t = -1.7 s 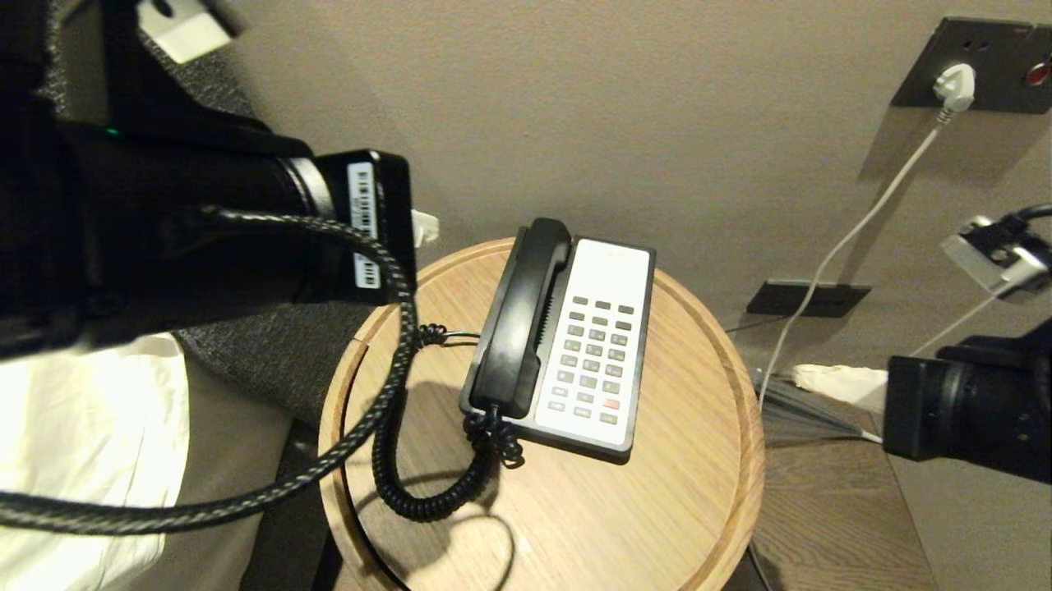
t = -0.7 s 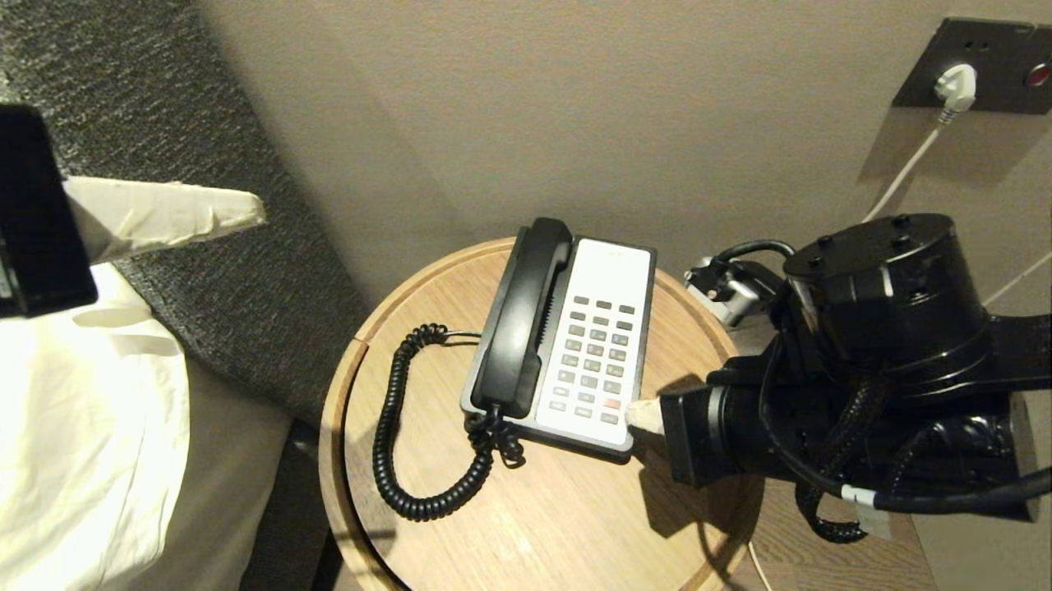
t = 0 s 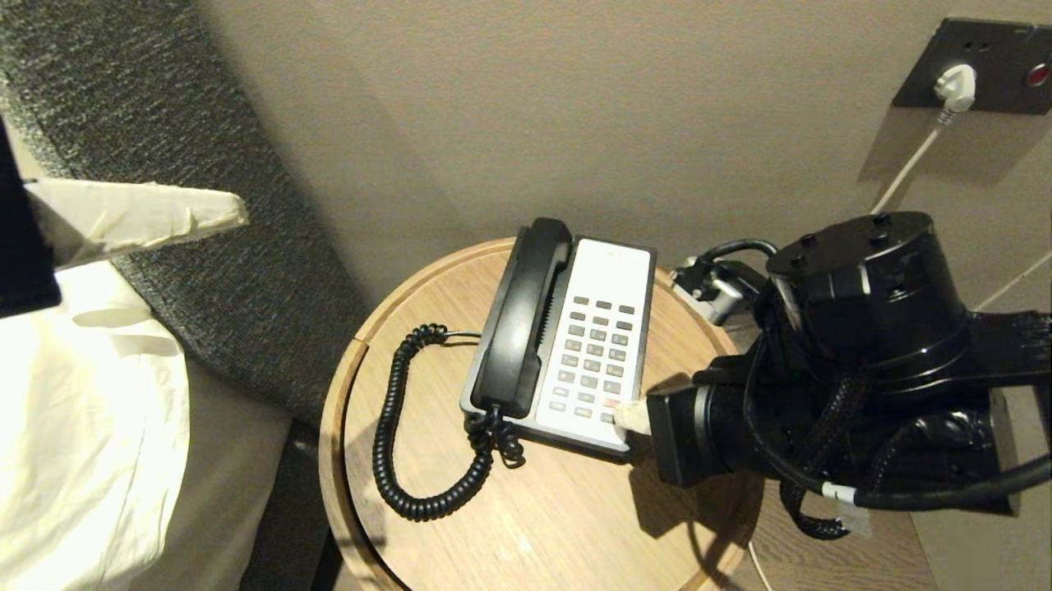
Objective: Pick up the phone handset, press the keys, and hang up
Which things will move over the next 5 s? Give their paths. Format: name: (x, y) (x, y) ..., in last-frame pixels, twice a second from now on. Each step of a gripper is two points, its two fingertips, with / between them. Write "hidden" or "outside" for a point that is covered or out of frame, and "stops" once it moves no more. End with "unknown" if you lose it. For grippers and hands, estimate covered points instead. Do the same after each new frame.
robot's left gripper: (233, 211)/(237, 209) (226, 225)/(230, 223) (223, 232)/(227, 231) (225, 243)/(229, 241) (221, 249)/(225, 248) (221, 256)/(225, 255) (218, 263)/(222, 262) (214, 272)/(218, 271) (210, 282)/(214, 281) (207, 281)/(211, 281) (205, 293)/(209, 293)

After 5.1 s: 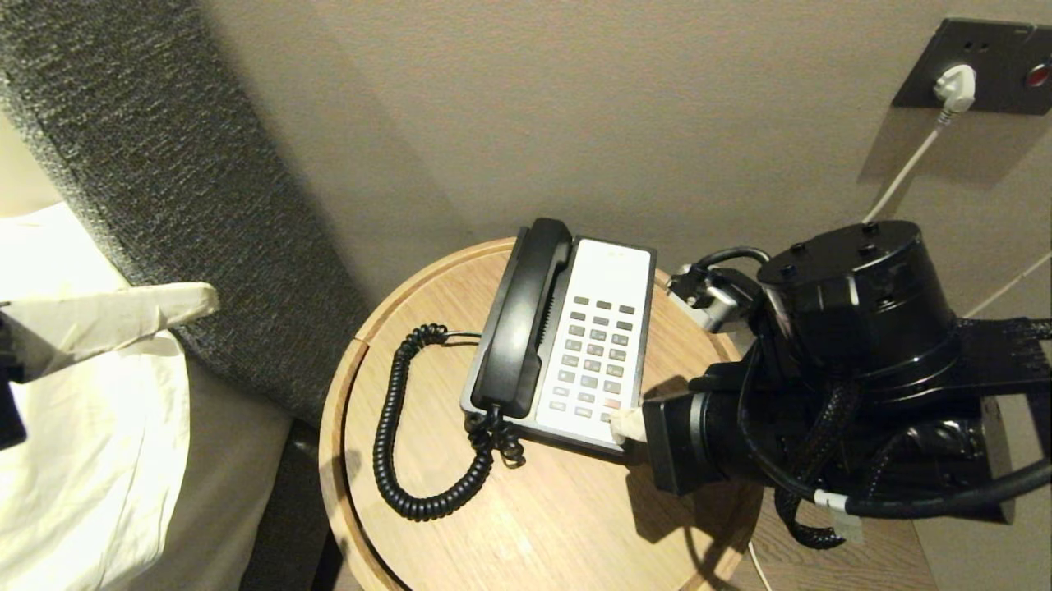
robot's left gripper: (206, 295)/(209, 294) (205, 294)/(208, 294) (199, 293)/(203, 293) (199, 292)/(202, 291) (200, 293)/(204, 292) (196, 294)/(200, 293) (192, 309)/(195, 309) (186, 333)/(190, 333) (89, 366)/(94, 365) outside outside
robot's right gripper: (616, 425)/(618, 425) (618, 421)/(620, 420) (613, 429)/(615, 428) (616, 427)/(618, 426) (619, 419)/(621, 418) (616, 423)/(618, 422) (614, 424)/(616, 423) (638, 397)/(640, 397) (693, 346)/(695, 346) (726, 319)/(728, 319) (742, 313)/(744, 313)

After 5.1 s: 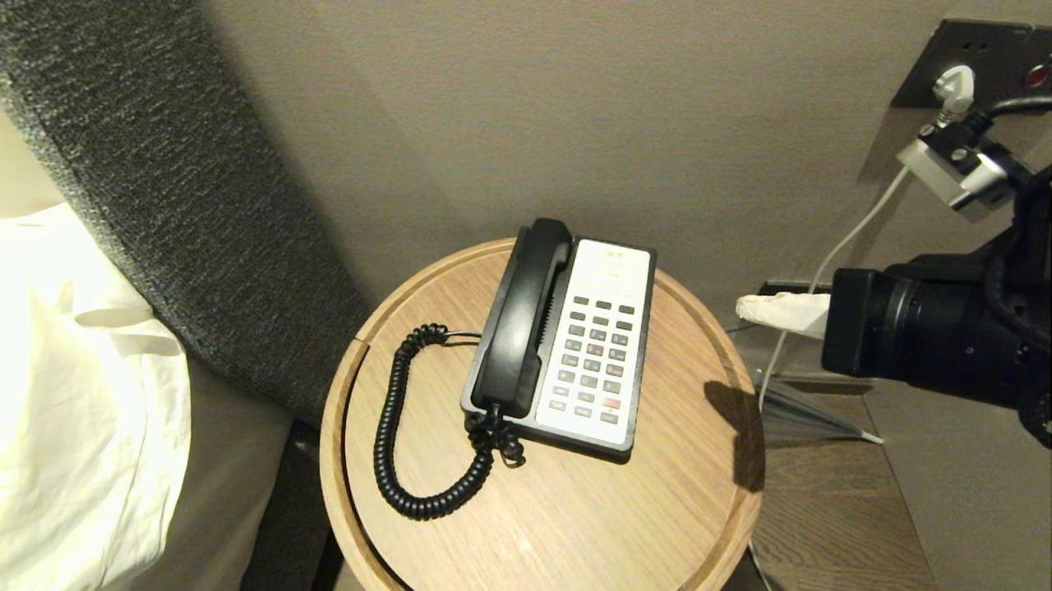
robot's right gripper: (744, 312)/(746, 312) (765, 318)/(766, 318) (770, 320)/(772, 320) (777, 331)/(779, 331) (797, 339)/(798, 339) (851, 354)/(853, 354) outside outside outside outside outside

